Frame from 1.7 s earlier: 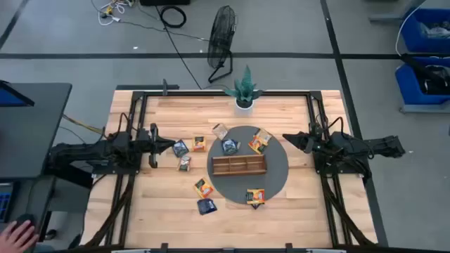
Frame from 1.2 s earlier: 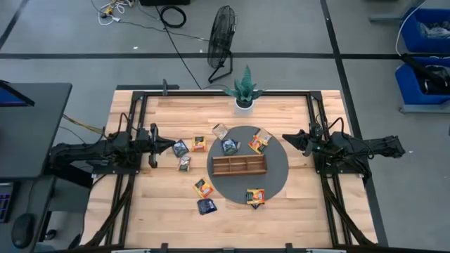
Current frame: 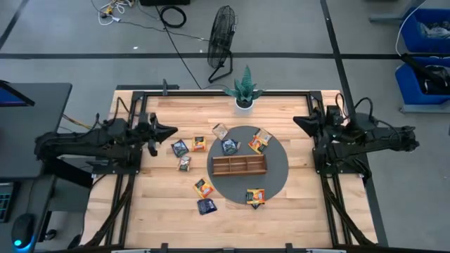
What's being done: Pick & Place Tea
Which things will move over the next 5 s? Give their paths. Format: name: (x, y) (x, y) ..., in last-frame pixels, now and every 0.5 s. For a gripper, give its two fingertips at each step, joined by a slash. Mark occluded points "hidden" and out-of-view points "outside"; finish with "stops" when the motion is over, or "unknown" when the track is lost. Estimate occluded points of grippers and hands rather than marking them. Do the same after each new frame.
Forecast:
dark blue tea packet: (180, 148) (180, 148) (180, 148) (180, 149) (181, 148) (186, 137) (195, 120) (205, 120) stops
robot's left gripper: (180, 130)/(180, 130) (178, 131)/(184, 137) (168, 140)/(179, 146) (171, 142)/(180, 149) (176, 145)/(178, 148) (180, 141)/(181, 141) (197, 115)/(197, 115) (207, 119)/(207, 119) stops
robot's right gripper: (291, 120)/(291, 118) (276, 129)/(277, 126) (268, 136)/(270, 132) (266, 138)/(268, 133) (266, 138)/(268, 133) (266, 137)/(268, 133) (254, 133)/(256, 129) (233, 127)/(238, 121) (216, 125)/(223, 117) (209, 125)/(216, 117) (210, 121)/(215, 116)

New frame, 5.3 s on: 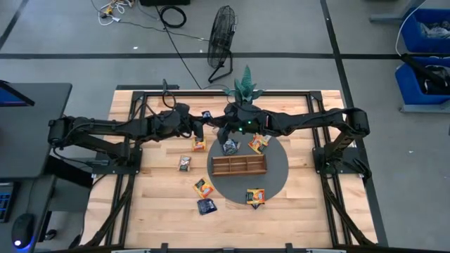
dark blue tea packet: (207, 117) (207, 117) (240, 114) (244, 128) (240, 146) (238, 161) stops
robot's left gripper: (208, 118)/(209, 118) (207, 116)/(210, 118) (199, 111)/(204, 115) (198, 110)/(202, 114) (197, 113)/(201, 116) (197, 113)/(201, 117) (197, 115)/(201, 119) (192, 139)/(195, 143) (183, 148)/(184, 158) (183, 153)/(183, 163) (187, 157)/(187, 159)
robot's right gripper: (211, 121)/(211, 121) (213, 120)/(213, 120) (244, 113)/(244, 113) (250, 139)/(250, 139) (240, 160)/(240, 160) (239, 161)/(239, 161) (242, 161)/(241, 152) (240, 147)/(240, 136) (229, 140)/(231, 130) (223, 150)/(224, 140) (222, 151)/(223, 142)

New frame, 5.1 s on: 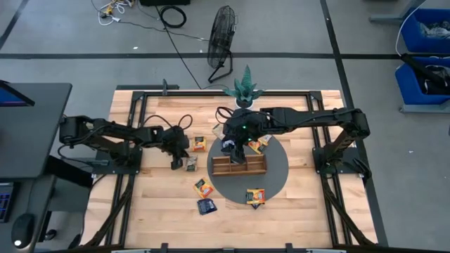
beige tea packet: (191, 164) (189, 167) (189, 167) (191, 155) (194, 143) (196, 131) (199, 114) (205, 112) (206, 115) (213, 121) (224, 128)
robot's left gripper: (186, 158)/(186, 159) (188, 156)/(188, 156) (192, 156)/(191, 163) (196, 160)/(193, 168) (195, 163)/(195, 163) (195, 126)/(196, 126) (199, 108)/(200, 109) (203, 108)/(204, 109) (206, 115)/(207, 116) (204, 112)/(206, 116) (201, 118)/(203, 123)
robot's right gripper: (222, 151)/(223, 141) (222, 151)/(223, 141) (222, 150)/(223, 140) (220, 149)/(222, 139) (220, 149)/(221, 139) (216, 140)/(220, 132) (202, 121)/(208, 116) (202, 119)/(208, 115) (204, 121)/(208, 119) (210, 121)/(210, 121) (230, 130)/(230, 130)

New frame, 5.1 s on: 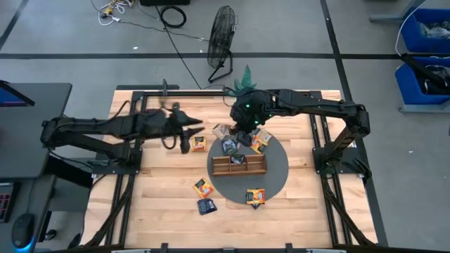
beige tea packet: (226, 130) (227, 135) (226, 139) (227, 138) (225, 124) (221, 102) (220, 93) (222, 95) (225, 101) (224, 113) (224, 125)
robot's left gripper: (204, 124)/(205, 130) (225, 129)/(225, 141) (224, 137)/(225, 146) (224, 141)/(224, 142) (219, 130)/(219, 131) (217, 99)/(217, 100) (215, 93)/(216, 94) (220, 94)/(221, 97) (205, 93)/(207, 99) (217, 114)/(219, 124) (225, 125)/(227, 136)
robot's right gripper: (232, 132)/(232, 132) (229, 139)/(229, 139) (231, 144)/(231, 144) (231, 144)/(231, 143) (240, 135)/(242, 125) (228, 106)/(231, 95) (224, 99)/(226, 88) (222, 98)/(222, 97) (231, 105)/(231, 105) (227, 128)/(227, 128) (225, 133)/(225, 133)

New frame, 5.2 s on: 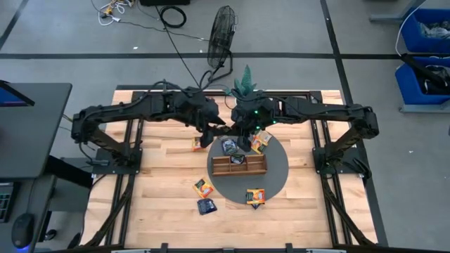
beige tea packet: (224, 130) (223, 131) (224, 134) (226, 145) (224, 152) (221, 156) (219, 159) stops
robot's left gripper: (226, 125)/(226, 134) (226, 129)/(226, 129) (223, 127)/(223, 127) (226, 144)/(226, 144) (220, 150)/(220, 150) (222, 155)/(222, 155) (219, 156)/(220, 157) (219, 154)/(220, 158) (219, 142)/(221, 149) (201, 128)/(204, 134) (197, 135)/(198, 141)
robot's right gripper: (226, 133)/(226, 133) (227, 134)/(227, 134) (243, 137)/(244, 127) (255, 129)/(259, 120) (248, 135)/(251, 128) stops

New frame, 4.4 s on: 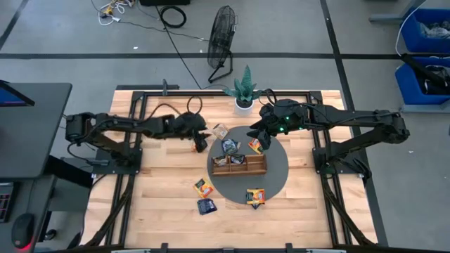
orange and yellow tea packet: (199, 143) (199, 143) (199, 144) (200, 143) (202, 137) (213, 130) (220, 131) (221, 133) (221, 134) (221, 134) (222, 130)
robot's left gripper: (206, 129)/(209, 135) (198, 134)/(199, 140) (197, 138)/(197, 146) (197, 142)/(197, 145) (198, 138)/(199, 138) (214, 123)/(214, 123) (216, 130)/(216, 130) (217, 128)/(217, 128) (217, 130)/(217, 130) (217, 130)/(217, 130) (215, 125)/(215, 133)
robot's right gripper: (247, 134)/(250, 128) (246, 133)/(249, 127) (245, 134)/(248, 127) (245, 134)/(248, 127) (245, 134)/(248, 127) (237, 129)/(240, 125) (230, 127)/(233, 123) (220, 128)/(223, 123) (219, 131)/(222, 126) (220, 128)/(220, 128) (222, 124)/(222, 124)

